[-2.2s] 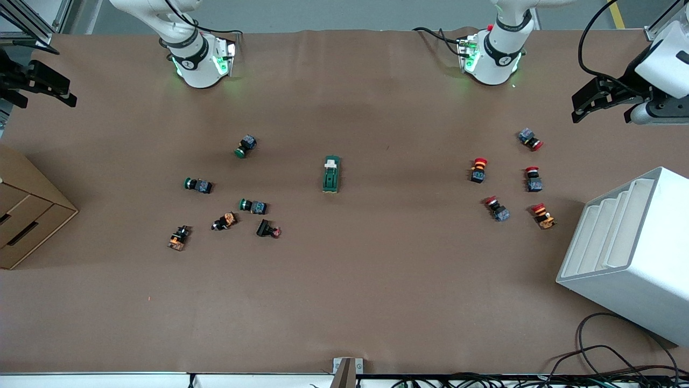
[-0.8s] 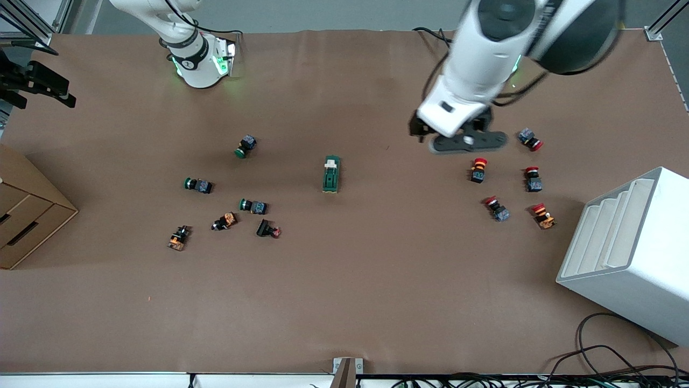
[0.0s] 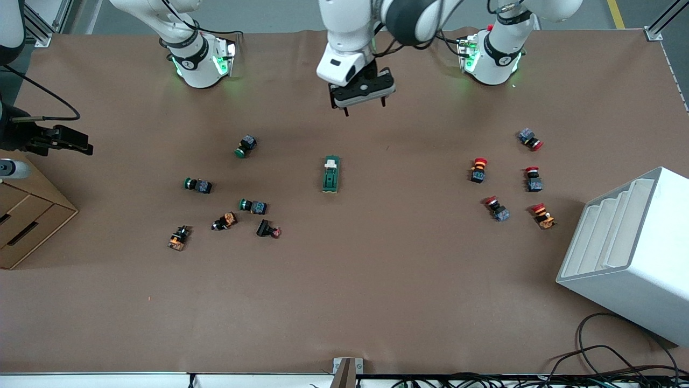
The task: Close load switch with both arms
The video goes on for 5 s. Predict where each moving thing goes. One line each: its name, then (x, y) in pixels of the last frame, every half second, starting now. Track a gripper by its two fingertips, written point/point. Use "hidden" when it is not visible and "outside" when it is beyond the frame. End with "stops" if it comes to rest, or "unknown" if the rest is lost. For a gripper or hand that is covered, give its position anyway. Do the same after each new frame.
robot's left gripper: (347, 113)/(381, 104) (330, 125)/(358, 114) (319, 142)/(345, 132) (317, 153)/(343, 148) (321, 157)/(346, 155) (325, 163)/(351, 163) stops
robot's right gripper: (49, 152)/(90, 151) (95, 159)/(134, 165) (171, 170)/(204, 184) (226, 178)/(254, 197) (279, 178)/(301, 199) (315, 163)/(333, 184) (326, 159)/(342, 180) (330, 156)/(345, 176) (332, 158)/(347, 179) stops

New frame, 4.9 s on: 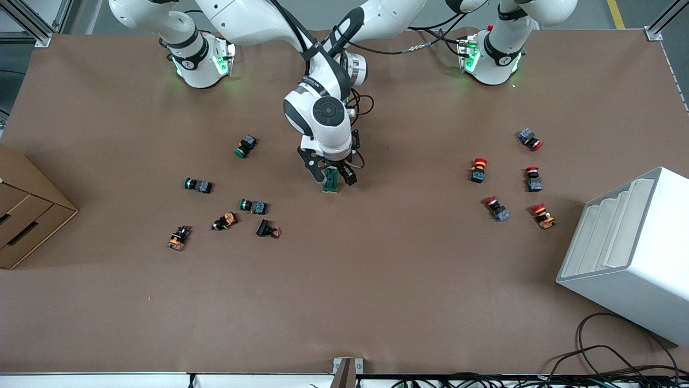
robot's left gripper: (325, 163)/(351, 163) (325, 163)/(351, 163) (325, 163)/(351, 163) (324, 164)/(350, 163) (322, 164)/(348, 164) (322, 164)/(348, 163) (315, 162)/(342, 157) (304, 159)/(333, 151) (318, 151)/(355, 143) (391, 145)/(434, 138) (471, 159)/(520, 159)
robot's right gripper: (333, 159)/(348, 180) (329, 177)/(343, 198) (324, 181)/(339, 203) (326, 187)/(341, 208) (327, 193)/(342, 214) (301, 210)/(320, 232) (226, 213)/(256, 227) (117, 209)/(153, 210) (53, 194)/(93, 192) (37, 186)/(80, 185) (42, 181)/(85, 179)

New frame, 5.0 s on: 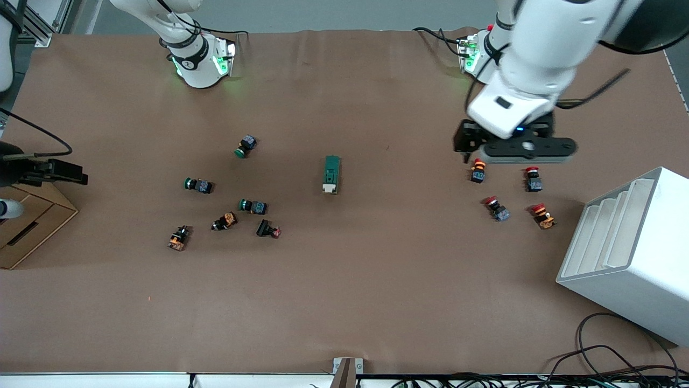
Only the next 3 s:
robot's left gripper: (469, 159)/(518, 158) (513, 151)/(564, 153) (569, 129)/(622, 136) (573, 97)/(624, 105) stops
robot's right gripper: (42, 182)/(85, 180) (40, 161)/(84, 160) (35, 130)/(79, 128) (30, 115)/(76, 113) stops

